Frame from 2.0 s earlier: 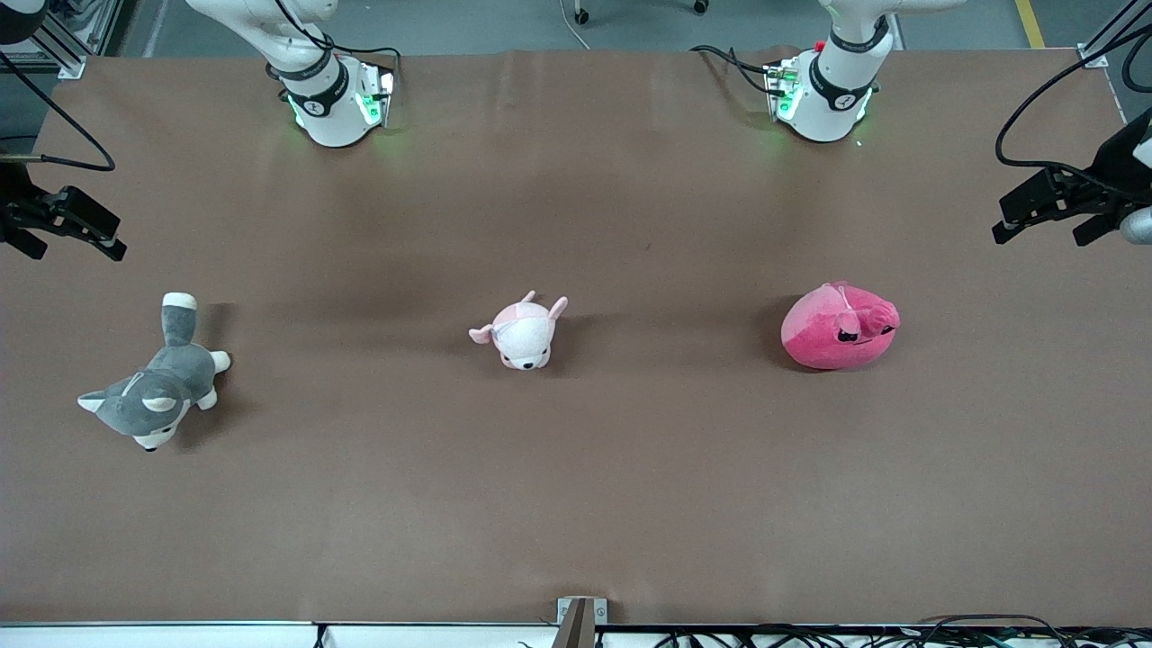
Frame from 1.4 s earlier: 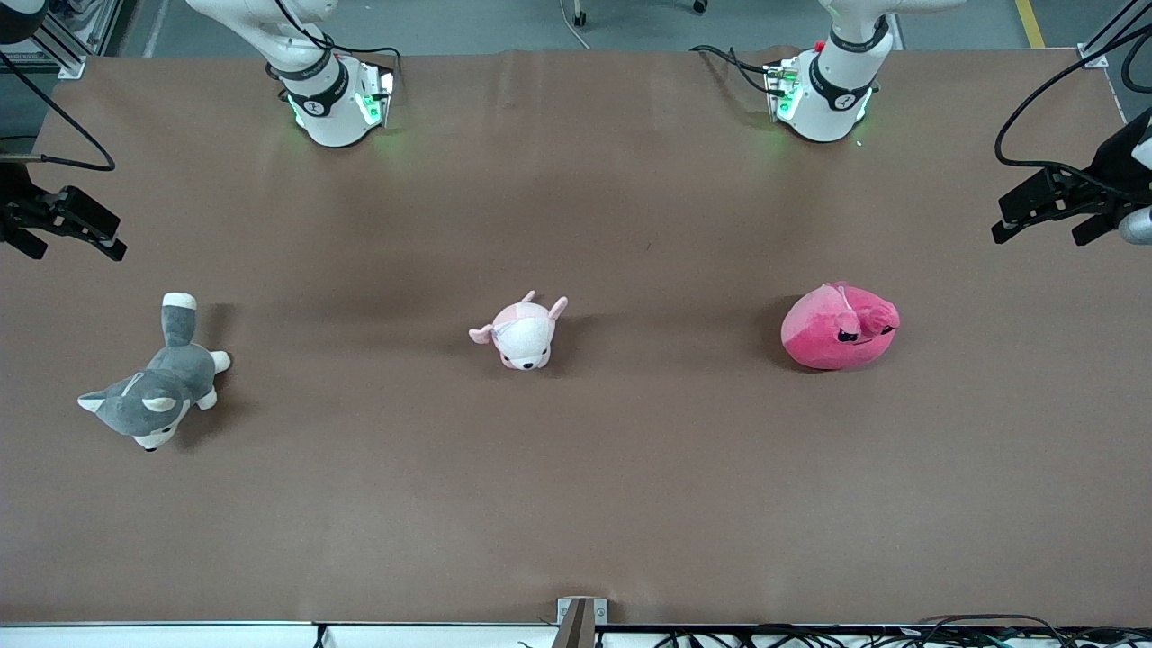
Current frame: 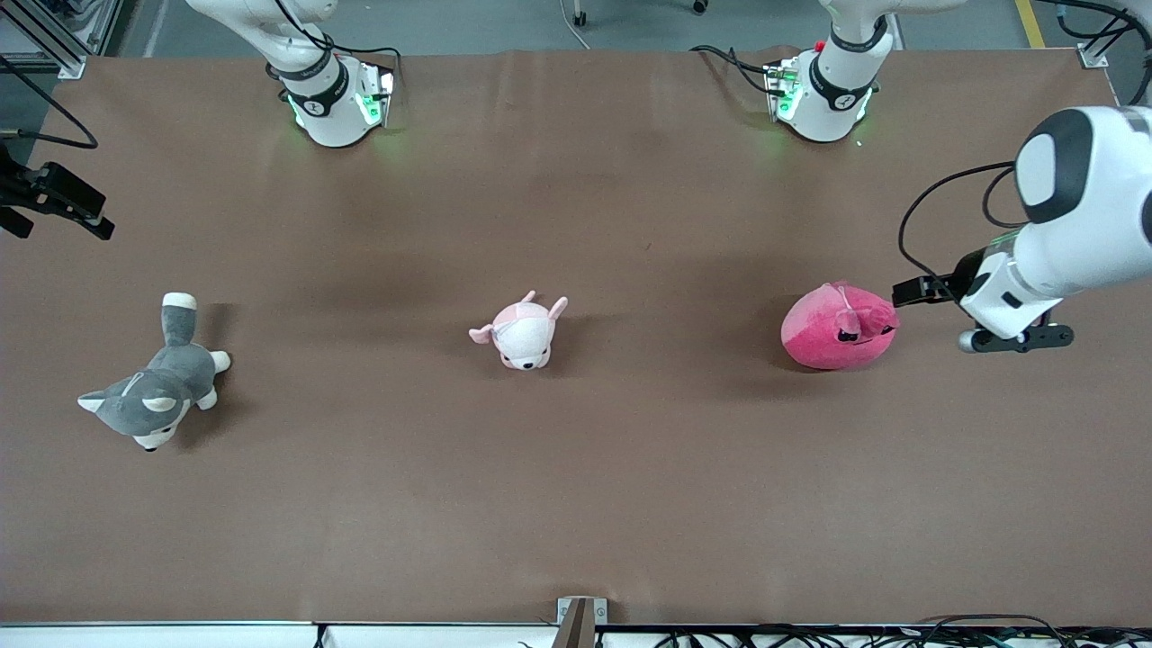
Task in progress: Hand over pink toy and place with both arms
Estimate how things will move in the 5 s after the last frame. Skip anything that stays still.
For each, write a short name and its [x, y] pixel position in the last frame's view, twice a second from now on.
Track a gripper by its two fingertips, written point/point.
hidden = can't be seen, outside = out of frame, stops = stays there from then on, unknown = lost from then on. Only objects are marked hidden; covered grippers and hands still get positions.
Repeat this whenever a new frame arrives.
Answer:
bright pink plush toy: [839, 328] [839, 328] [839, 328] [851, 345] [789, 327] [664, 279] [563, 252] [515, 245] [518, 236] stops
robot's left gripper: [899, 301]/[955, 297] [869, 316]/[918, 310] [877, 323]/[894, 320] [884, 334]/[890, 332] [830, 308]/[835, 306] [695, 244]/[701, 242] [555, 224]/[561, 223] [510, 196]/[517, 196] stops
robot's right gripper: [30, 232]/[106, 234] [67, 242]/[139, 243] [138, 247]/[195, 240] [251, 253]/[290, 236] [304, 264]/[324, 258] [333, 241]/[352, 245] [343, 240]/[363, 243] [392, 224]/[427, 221] [404, 218]/[441, 213] [417, 214]/[455, 208] [437, 215]/[475, 207]

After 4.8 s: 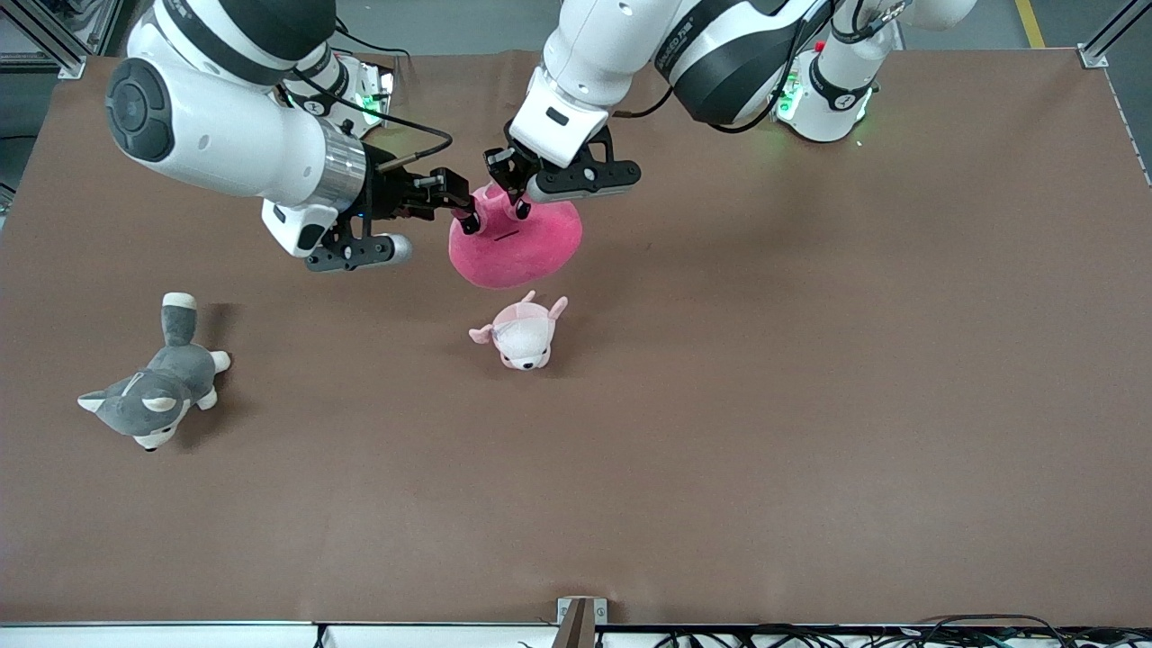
bright pink plush toy: [515, 236] [515, 236] [513, 236] [516, 234] [519, 233] [478, 245] [413, 269] [341, 322] [341, 357] [342, 365] [347, 367]
robot's left gripper: [511, 198]/[517, 198] [511, 198]/[517, 198] [511, 198]/[517, 198] [511, 198]/[517, 198] [513, 198]/[519, 197] [504, 195]/[542, 191] [599, 159]/[670, 152] [782, 192]/[858, 183] [925, 213]/[1003, 210] [961, 213]/[1039, 213] [964, 221]/[1044, 221]
robot's right gripper: [434, 212]/[472, 205] [442, 216]/[481, 209] [445, 216]/[481, 209] [449, 216]/[484, 209] [469, 214]/[474, 213] [458, 218]/[463, 217] [357, 241]/[361, 239] [292, 306]/[296, 305] [302, 342]/[306, 341] [301, 352]/[305, 351] [307, 358]/[311, 357]

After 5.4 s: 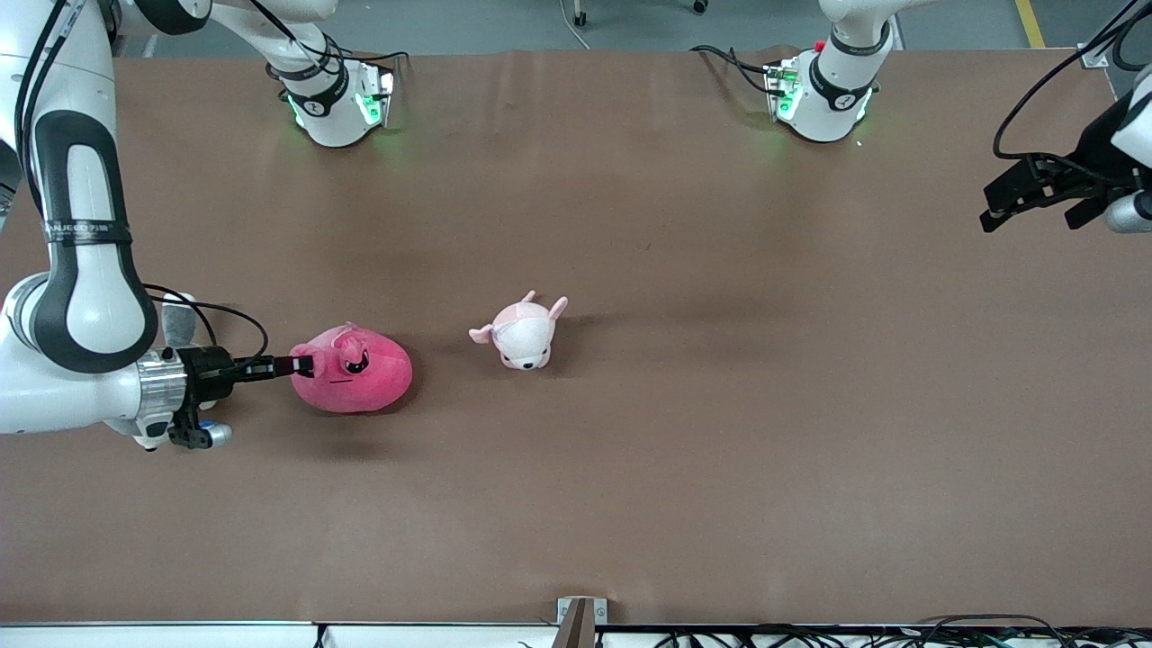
robot's left gripper: [984, 226]/[1063, 223] [1002, 232]/[1081, 229] [1009, 232]/[1087, 229] [1005, 232]/[1083, 229] [1000, 231]/[1078, 229] [1004, 232]/[1082, 229] stops
robot's right gripper: [307, 361]/[310, 361] [308, 362]/[311, 362] [305, 363]/[308, 363] [278, 368]/[294, 368] [150, 358]/[198, 357] [16, 325]/[92, 329] outside/[66, 313] outside/[76, 310] [4, 293]/[83, 297] [37, 275]/[113, 277] [45, 269]/[119, 272]

